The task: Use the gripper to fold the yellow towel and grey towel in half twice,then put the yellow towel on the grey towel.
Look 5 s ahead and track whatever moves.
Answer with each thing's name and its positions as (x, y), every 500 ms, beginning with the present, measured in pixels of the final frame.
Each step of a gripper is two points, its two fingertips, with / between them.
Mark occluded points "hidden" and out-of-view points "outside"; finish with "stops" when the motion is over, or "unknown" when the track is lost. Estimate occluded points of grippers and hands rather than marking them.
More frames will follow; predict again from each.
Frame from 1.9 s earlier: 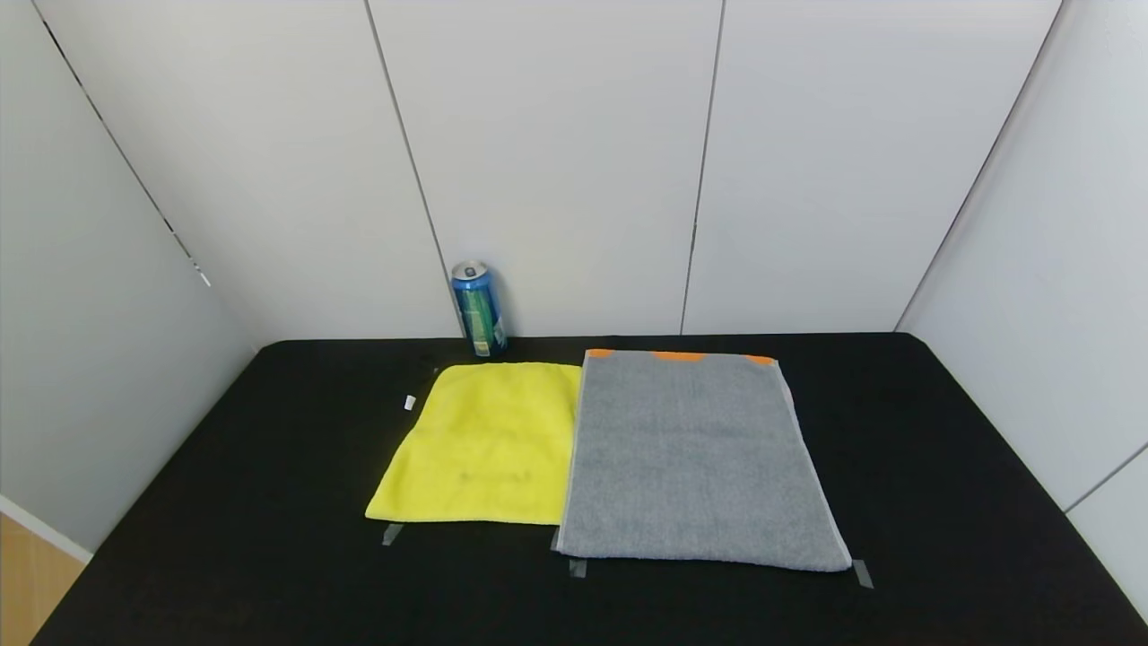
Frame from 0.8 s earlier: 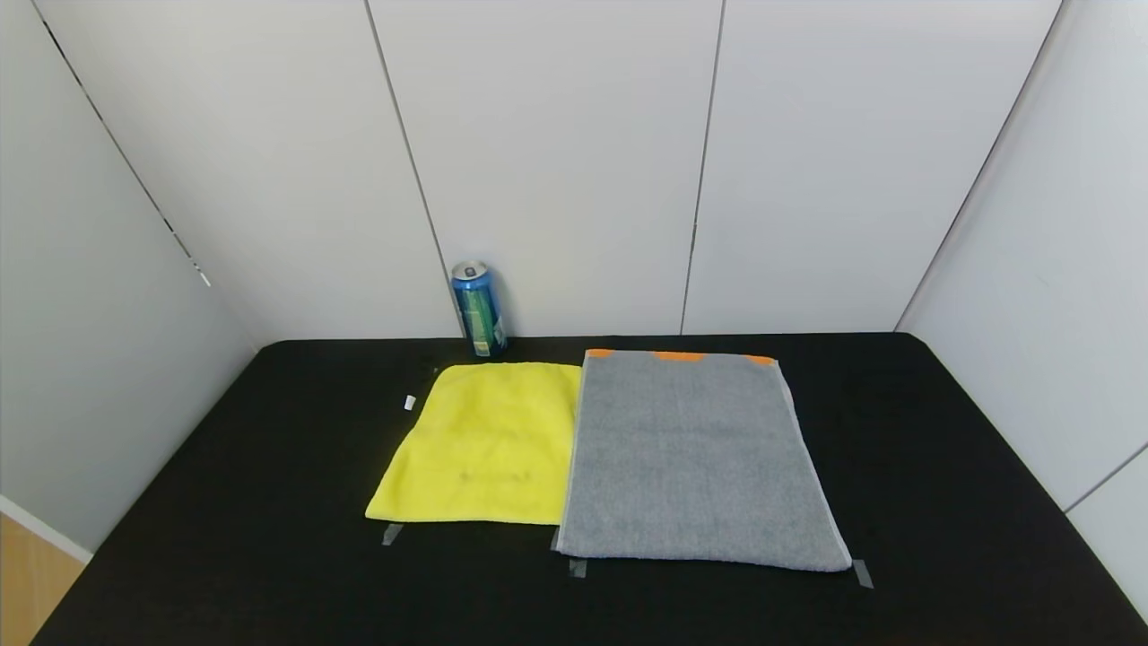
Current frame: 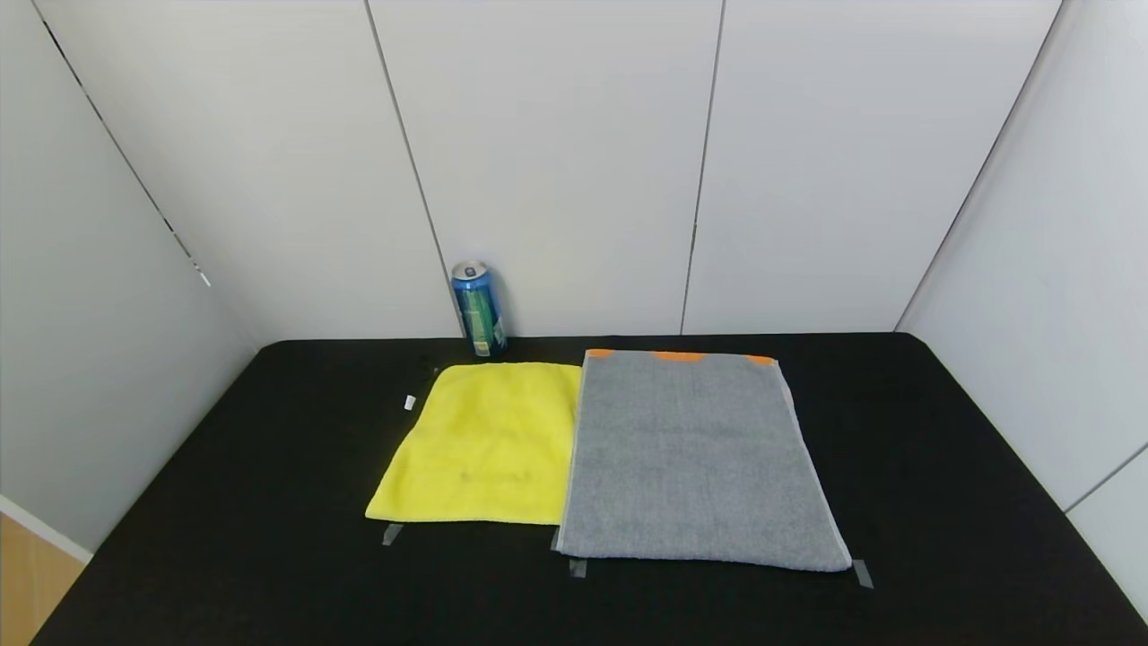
robot's left gripper: outside outside outside (164, 380)/(270, 394) (353, 367)/(438, 381) (419, 399)/(495, 414) (472, 439)/(542, 452) (496, 476)/(564, 494) (522, 512)/(590, 532) (535, 534)/(602, 557) (546, 533)/(612, 555)
robot's right gripper: outside outside outside (1073, 348)/outside (914, 350)/(996, 364) (843, 396)/(917, 405) (826, 446)/(899, 456) (821, 466)/(893, 475) stops

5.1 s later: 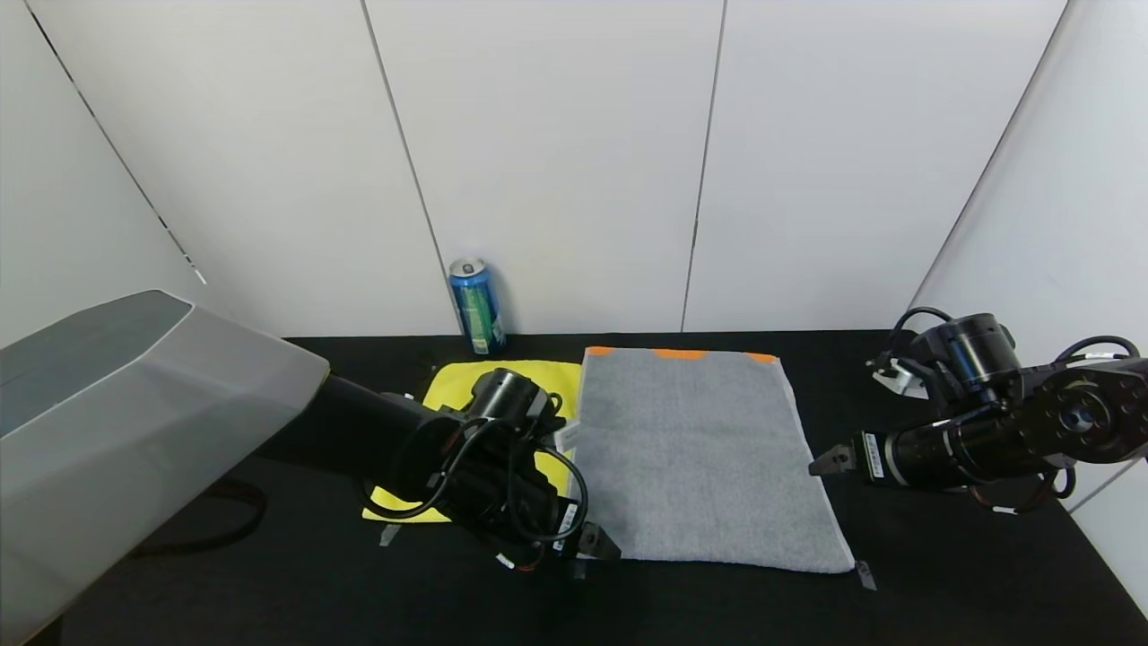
robot's left gripper: (547, 533)/(612, 556) (553, 530)/(618, 552) (564, 530)/(629, 552) (566, 530)/(631, 552) (581, 535)/(611, 545) (592, 538)/(596, 540) (591, 538)/(596, 540) (589, 534)/(594, 535) stops
robot's right gripper: (817, 472)/(887, 482) (816, 472)/(887, 482) (816, 472)/(887, 482) (816, 474)/(886, 483) (815, 474)/(886, 484) (809, 482)/(879, 493) (794, 506)/(863, 520) (786, 520)/(856, 535) (782, 532)/(853, 546) (775, 544)/(847, 556) (793, 546)/(834, 553)

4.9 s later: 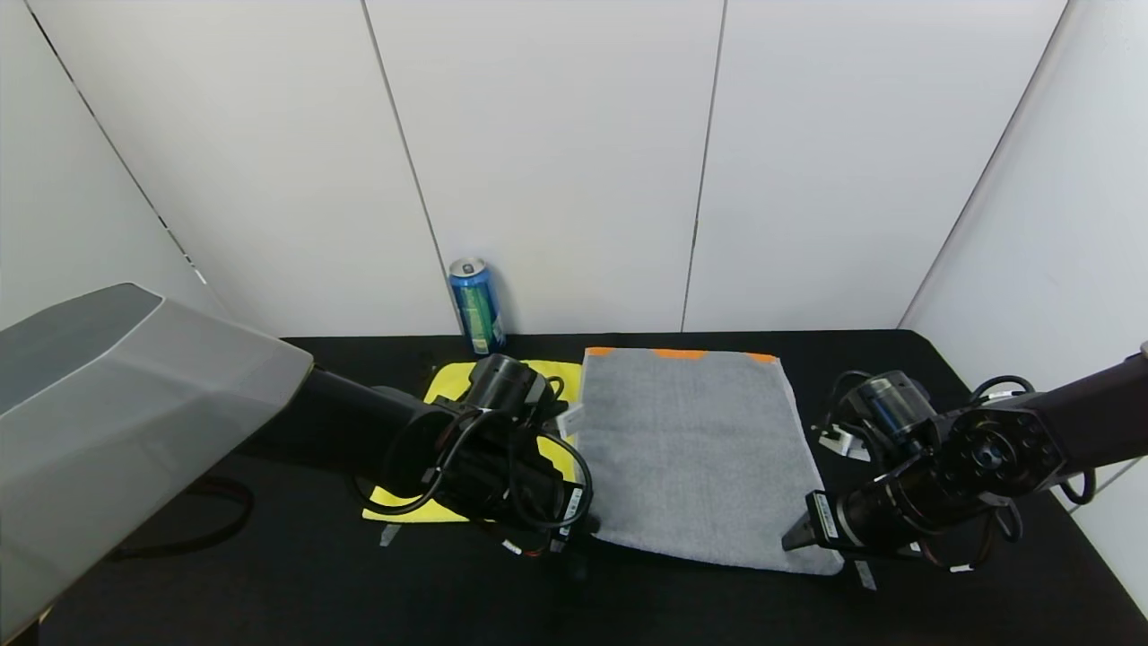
grey towel: (694, 461) (694, 461) (694, 461) (695, 460) (695, 465) (693, 474) (700, 493) (698, 494) (700, 485) stops
robot's left gripper: (587, 526)/(591, 528) (587, 528)/(591, 529) (585, 533)/(589, 534) (579, 534)/(583, 535) (561, 526)/(565, 528) (534, 521)/(539, 523) (522, 544)/(528, 547) (521, 534)/(526, 537) (539, 496)/(544, 498) (552, 482)/(557, 484) (563, 461)/(568, 463)
robot's right gripper: (790, 546)/(836, 554) (813, 548)/(817, 549) (814, 544)/(818, 545) (827, 518)/(831, 518) (853, 496)/(857, 497) (895, 510)/(900, 511) (923, 540)/(928, 541) (919, 533)/(924, 534) (892, 495)/(897, 497) (871, 446)/(875, 447) (843, 444)/(847, 446)

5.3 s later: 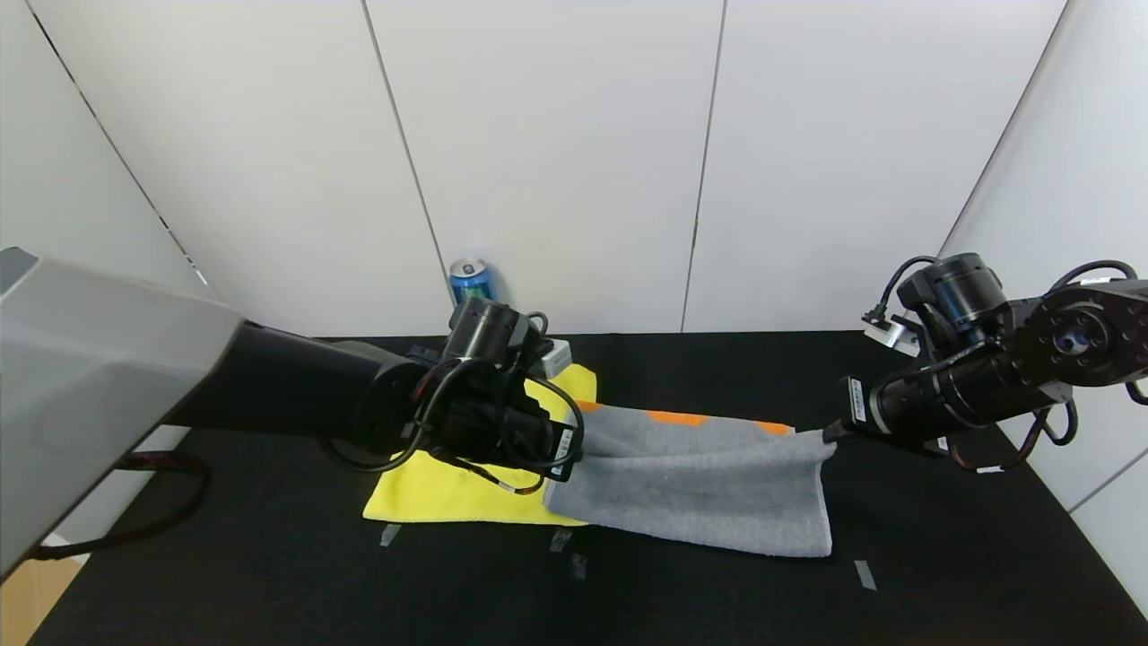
robot's left gripper: (570, 454)/(575, 456) (579, 443)/(583, 444) (562, 433)/(596, 444) (541, 418)/(593, 432) (531, 407)/(591, 421) (525, 398)/(589, 412) stops
robot's right gripper: (830, 440)/(834, 441) (819, 437)/(823, 439) (799, 423)/(834, 435) (799, 408)/(852, 429) (794, 414)/(855, 437) (780, 444)/(845, 470) (770, 465)/(836, 491) (761, 478)/(828, 504) (753, 484)/(820, 509) (751, 487)/(818, 511) (773, 496)/(796, 504)

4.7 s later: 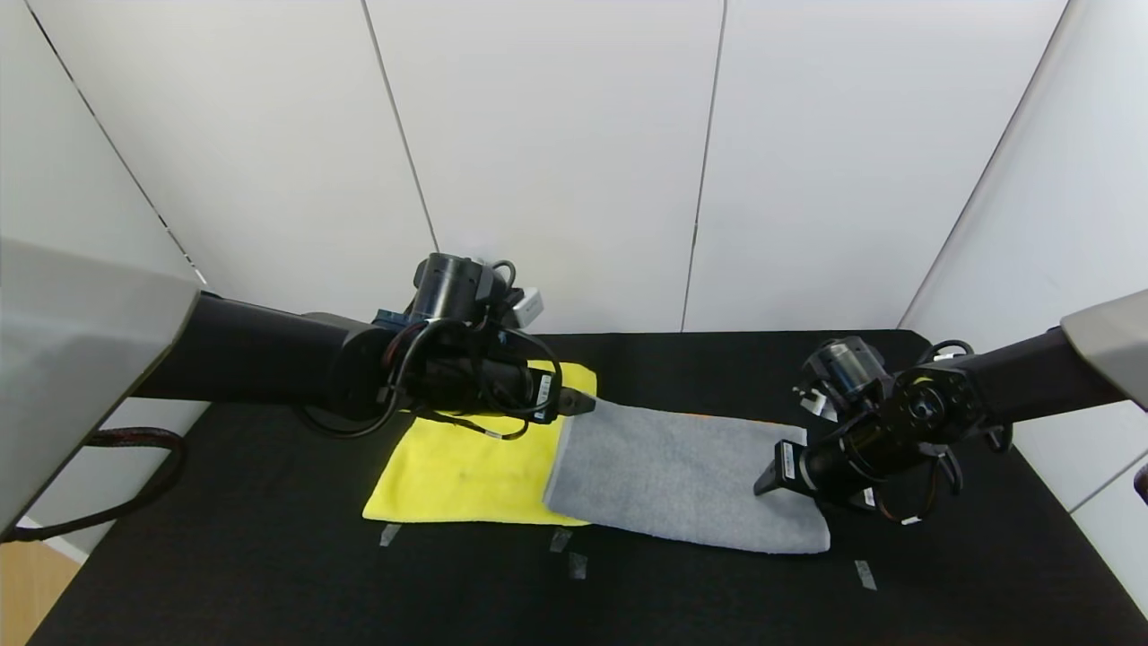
grey towel: (689, 477) (687, 477) (687, 474) (736, 464) (756, 460) (754, 459) (726, 462) (708, 463) (697, 465) stops
robot's left gripper: (522, 390)/(588, 404) (522, 390)/(588, 404) (522, 390)/(588, 404) (522, 390)/(588, 404) (521, 389)/(587, 403) (521, 388)/(587, 403) (520, 385)/(587, 399) (518, 382)/(585, 396) (514, 378)/(582, 392) (513, 375)/(580, 388) (508, 370)/(576, 383)
robot's right gripper: (762, 493)/(806, 508) (782, 498)/(787, 500) (790, 488)/(795, 490) (842, 442)/(846, 445) (861, 430)/(866, 432) (847, 432)/(852, 434) (774, 448)/(779, 449) (729, 450)/(734, 451) (693, 464)/(698, 464) (670, 476)/(675, 477) (646, 481)/(680, 484)

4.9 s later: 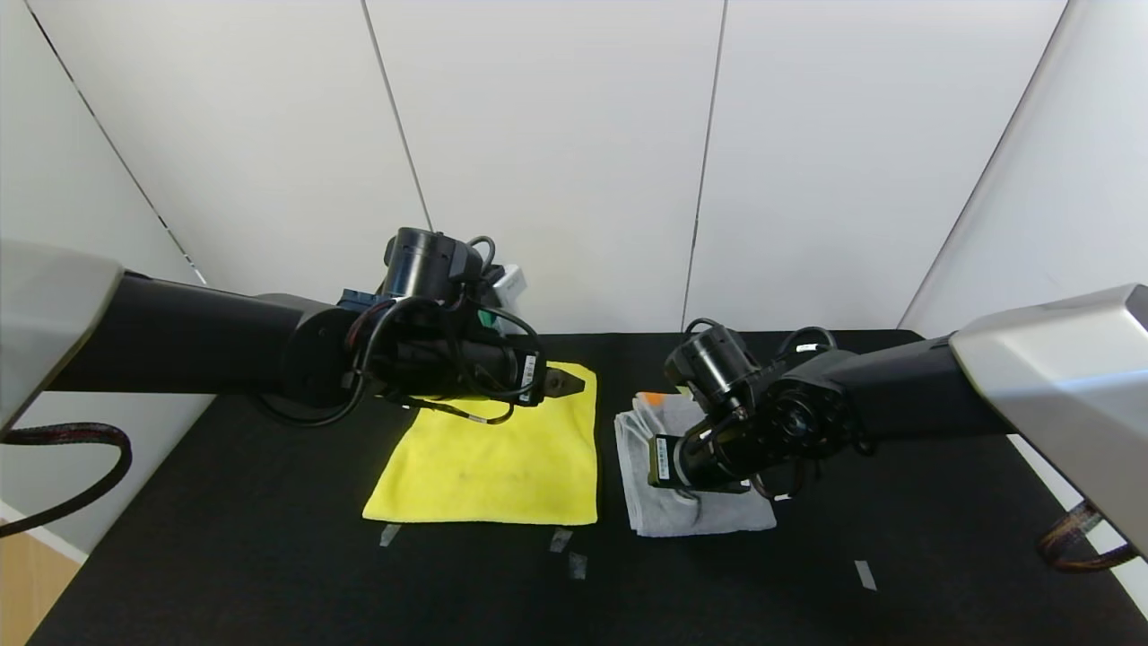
robot's left gripper: (510, 372)/(578, 385) (506, 368)/(574, 381) (503, 362)/(572, 374) (451, 347)/(521, 353) (358, 382)/(426, 386) (336, 461)/(398, 462) (319, 495)/(379, 497) (335, 505)/(391, 508) (354, 504)/(408, 509) (366, 505)/(420, 512) (374, 508)/(427, 516)
robot's right gripper: (656, 481)/(678, 483) (623, 481)/(677, 484) (596, 484)/(665, 487) (559, 465)/(635, 467) (538, 471)/(613, 472) (534, 481)/(608, 478) (529, 482)/(602, 479) (536, 484)/(607, 481) (543, 479)/(614, 478) stops

